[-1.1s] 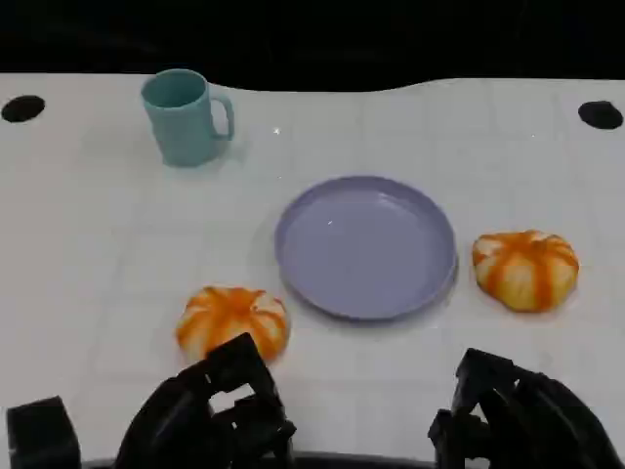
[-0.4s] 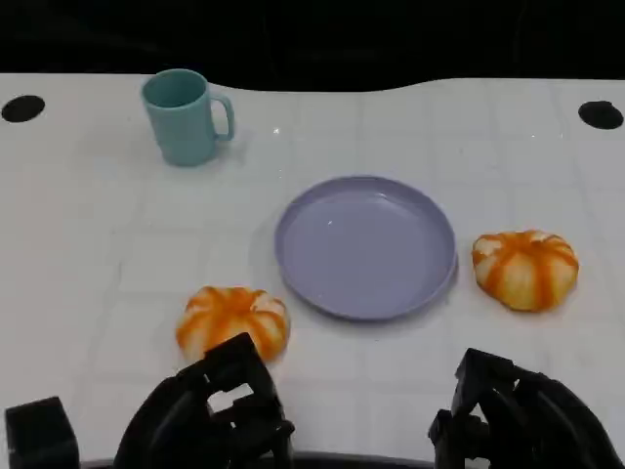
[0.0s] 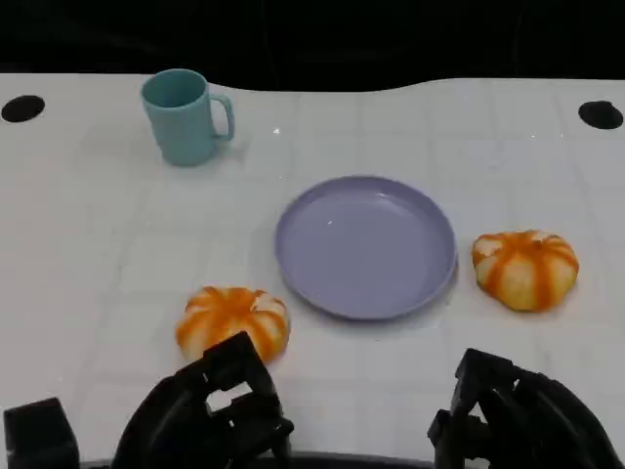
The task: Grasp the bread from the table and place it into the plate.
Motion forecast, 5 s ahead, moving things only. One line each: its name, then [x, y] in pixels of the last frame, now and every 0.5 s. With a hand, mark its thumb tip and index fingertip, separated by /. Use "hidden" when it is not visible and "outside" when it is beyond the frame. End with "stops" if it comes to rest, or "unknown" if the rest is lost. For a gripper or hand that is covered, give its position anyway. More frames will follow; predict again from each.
orange striped bread roll: [232, 330] [232, 330] [232, 330] [232, 330] [232, 330] [232, 330] [229, 329] [227, 327] [222, 304] [254, 245] [300, 220]
left robot hand: [288, 426]/[278, 412] [286, 406]/[295, 343] [267, 399]/[286, 300] [249, 395]/[274, 278] [245, 390]/[267, 302] [237, 376]/[261, 304] [238, 372]/[257, 305] [238, 368]/[252, 306] [236, 350]/[245, 291] [265, 296]/[271, 233] [307, 270]/[317, 207]
right robot hand: [434, 431]/[453, 420] [433, 433]/[452, 422] [429, 433]/[448, 423] [427, 433]/[444, 424] [426, 435]/[443, 425] [425, 436]/[442, 426] [426, 436]/[443, 426] [426, 436]/[444, 427] [425, 437]/[442, 428] [419, 440]/[436, 429] [416, 443]/[433, 431]

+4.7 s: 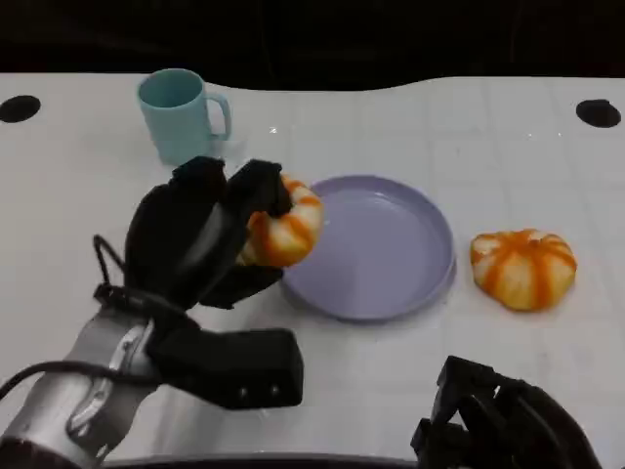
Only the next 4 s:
orange striped bread roll: [270, 221] [316, 220] [354, 229] [364, 265] [364, 268] stops
left robot hand: [279, 273]/[286, 208] [321, 268]/[332, 206] [355, 267]/[374, 204] [356, 279]/[387, 209] [348, 291]/[366, 231] [338, 308]/[344, 259] [320, 349]/[318, 315] [303, 390]/[292, 370] [292, 414]/[276, 404]
right robot hand: [417, 441]/[434, 429] [415, 444]/[432, 432] [413, 449]/[432, 436] [414, 454]/[432, 441] [417, 458]/[436, 445] [420, 461]/[440, 448] [423, 459]/[443, 446] [425, 457]/[446, 443] [427, 455]/[448, 442]

